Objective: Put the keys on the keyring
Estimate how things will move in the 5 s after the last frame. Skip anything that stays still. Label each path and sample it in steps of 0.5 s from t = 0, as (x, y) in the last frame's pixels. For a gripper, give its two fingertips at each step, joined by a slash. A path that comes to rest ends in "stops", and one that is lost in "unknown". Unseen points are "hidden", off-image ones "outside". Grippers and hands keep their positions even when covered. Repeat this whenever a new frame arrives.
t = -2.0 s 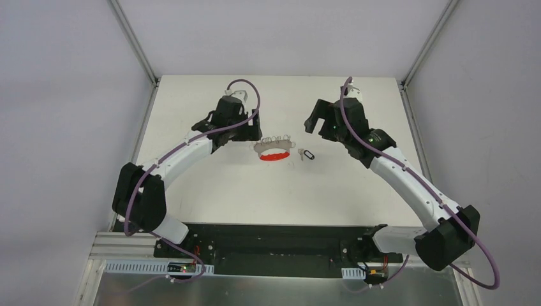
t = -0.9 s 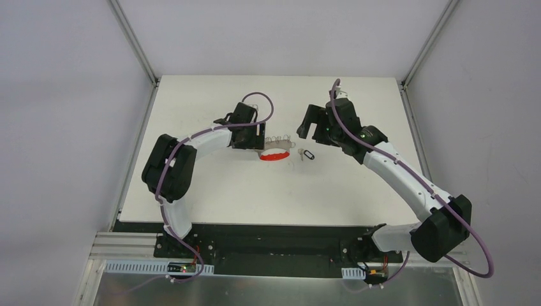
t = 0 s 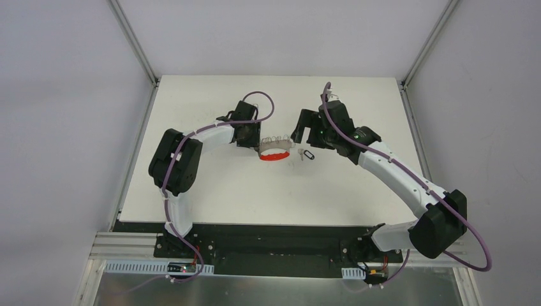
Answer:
metal keyring holder with red handle: (274, 149) (275, 148) (275, 147) (272, 160) (271, 175) (278, 180) (281, 180) (280, 181) (283, 179) (274, 179) (266, 180)
robot's left gripper: (251, 146)/(259, 146) (255, 146)/(255, 146) (258, 142)/(258, 142) (273, 144)/(273, 144) (283, 160)/(283, 160) (284, 164)/(284, 164) (283, 164)/(283, 164) (281, 163)/(281, 163) (277, 162)/(277, 162) (269, 162)/(269, 162) (269, 163)/(269, 163)
robot's right gripper: (293, 136)/(315, 140) (292, 136)/(314, 140) (292, 140)/(313, 143) (289, 161)/(306, 155) (290, 174)/(297, 167) (293, 176)/(297, 168) (298, 160)/(305, 153) (314, 147)/(324, 148) (303, 148)/(312, 147) (300, 148)/(307, 143) (300, 154)/(305, 150)

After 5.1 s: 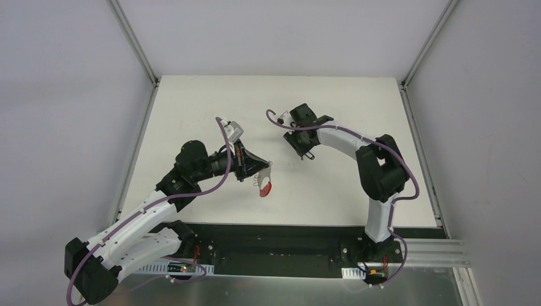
metal keyring holder with red handle: (265, 180) (276, 178) (271, 179) (269, 180) (273, 179) (276, 178) (277, 180) (280, 186) (274, 194) (276, 201) (276, 203)
key with black tag: (306, 155) (306, 155) (306, 155) (306, 153) (302, 149) (289, 151) (284, 164) (286, 182) (288, 190) (287, 191) (284, 193)
robot's left gripper: (269, 163)/(269, 163) (269, 164)/(269, 164) (269, 164)/(269, 164) (269, 164)/(269, 164) (269, 164)/(269, 164) (269, 163)/(269, 163) (272, 162)/(272, 162) (274, 167)/(274, 167) (275, 178)/(275, 178) (275, 184)/(275, 184) (276, 185)/(276, 185)
robot's right gripper: (299, 153)/(304, 148) (300, 150)/(304, 147) (301, 152)/(304, 148) (302, 150)/(302, 150) (303, 149)/(303, 149) (291, 140)/(291, 140) (282, 161)/(282, 161) (285, 176)/(285, 176) (287, 183)/(287, 183) (288, 185)/(288, 185) (284, 188)/(284, 188)

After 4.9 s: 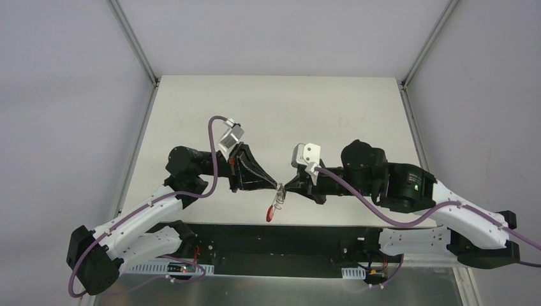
metal keyring holder with red handle: (276, 203) (276, 205) (277, 208) (278, 210) (276, 212) (276, 215) (275, 215) (279, 202) (279, 197) (281, 196) (281, 188)
key with black tag: (284, 193) (284, 194) (284, 195) (284, 195) (285, 194) (285, 193) (294, 186) (306, 177) (299, 190) (300, 195) (300, 195)
robot's left gripper: (276, 184)/(276, 184) (276, 187)/(276, 187) (276, 189)/(276, 189) (276, 191)/(276, 191) (277, 196)/(277, 196) (275, 200)/(275, 200) (274, 195)/(274, 195) (278, 185)/(278, 185) (279, 183)/(279, 183) (279, 180)/(279, 180) (277, 172)/(277, 172)
robot's right gripper: (284, 187)/(284, 187) (283, 189)/(283, 189) (283, 189)/(283, 189) (282, 190)/(282, 190) (279, 185)/(279, 185) (280, 187)/(280, 187) (292, 177)/(292, 177) (305, 170)/(305, 170) (301, 183)/(301, 183) (297, 167)/(302, 165) (296, 175)/(299, 171)

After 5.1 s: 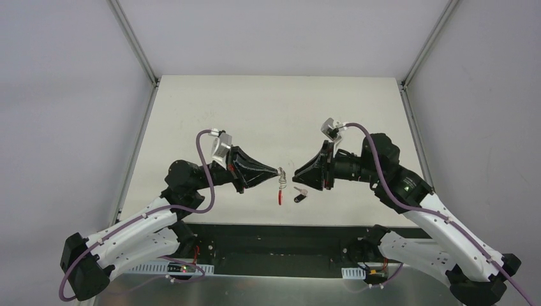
robot's right gripper: (293, 177)/(294, 174) (283, 178)/(284, 174) (280, 177)/(281, 173) (279, 175)/(280, 170) (278, 171)/(279, 167) (277, 172)/(277, 172) (282, 173)/(282, 173) (286, 170)/(286, 170) (284, 158)/(284, 158) (285, 161)/(285, 161) (286, 177)/(286, 177)

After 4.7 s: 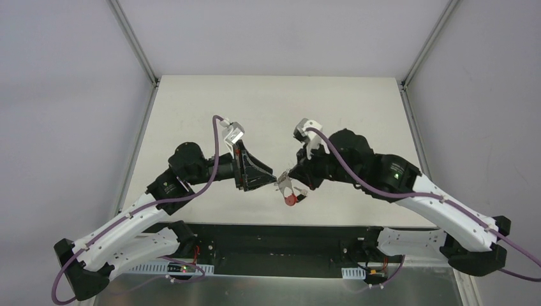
metal keyring holder with red handle: (287, 188) (275, 188) (286, 189) (285, 205) (285, 211) (283, 201) (276, 193) (277, 194) (277, 195) (274, 179) (268, 153)
robot's left gripper: (273, 171)/(276, 177) (271, 168)/(272, 176) (262, 162)/(265, 180) (274, 166)/(270, 189) (273, 177)/(262, 202) (273, 177)/(261, 202) (279, 176)/(268, 199) (273, 191)/(273, 191) (275, 189)/(275, 189) (273, 177)/(272, 177) (263, 145)/(263, 145)
robot's right gripper: (289, 173)/(289, 173) (282, 173)/(282, 173) (290, 171)/(290, 171) (282, 177)/(282, 177) (282, 178)/(282, 178) (278, 175)/(278, 175) (275, 172)/(275, 172) (275, 168)/(275, 168) (288, 181)/(288, 176) (292, 178)/(296, 165) (286, 179)/(293, 169)

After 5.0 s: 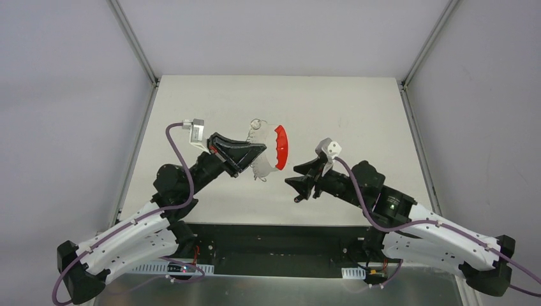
metal keyring holder with red handle: (267, 150) (263, 140) (262, 139) (261, 138) (260, 136) (260, 136) (260, 140) (263, 143) (264, 143) (263, 140) (256, 146)
robot's left gripper: (263, 143)/(263, 143) (258, 133)/(258, 134) (258, 133)/(258, 133) (257, 133)/(257, 133) (256, 131)/(256, 131) (255, 131)/(255, 131) (255, 134)/(255, 134) (260, 140)/(260, 140) (260, 137)/(260, 137) (259, 134)/(259, 134) (253, 139)/(253, 139)
robot's right gripper: (285, 179)/(293, 169) (269, 179)/(277, 166) (259, 182)/(266, 167) (258, 175)/(264, 165) (260, 165)/(263, 161) (262, 162)/(262, 162) (264, 170)/(264, 170) (267, 175)/(267, 175) (269, 172)/(269, 172) stops

